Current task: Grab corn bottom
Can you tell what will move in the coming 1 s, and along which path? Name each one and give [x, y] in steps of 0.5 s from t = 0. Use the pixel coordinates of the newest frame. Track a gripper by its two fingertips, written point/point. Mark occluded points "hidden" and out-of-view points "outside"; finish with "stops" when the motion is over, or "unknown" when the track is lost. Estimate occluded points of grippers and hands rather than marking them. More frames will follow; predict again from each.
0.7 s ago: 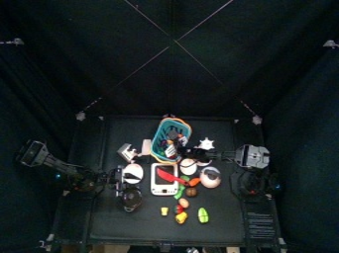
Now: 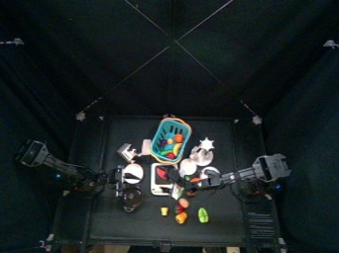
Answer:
right gripper: [173, 174]/[169, 192] [174, 195]/[170, 213] [174, 200]/[172, 219]

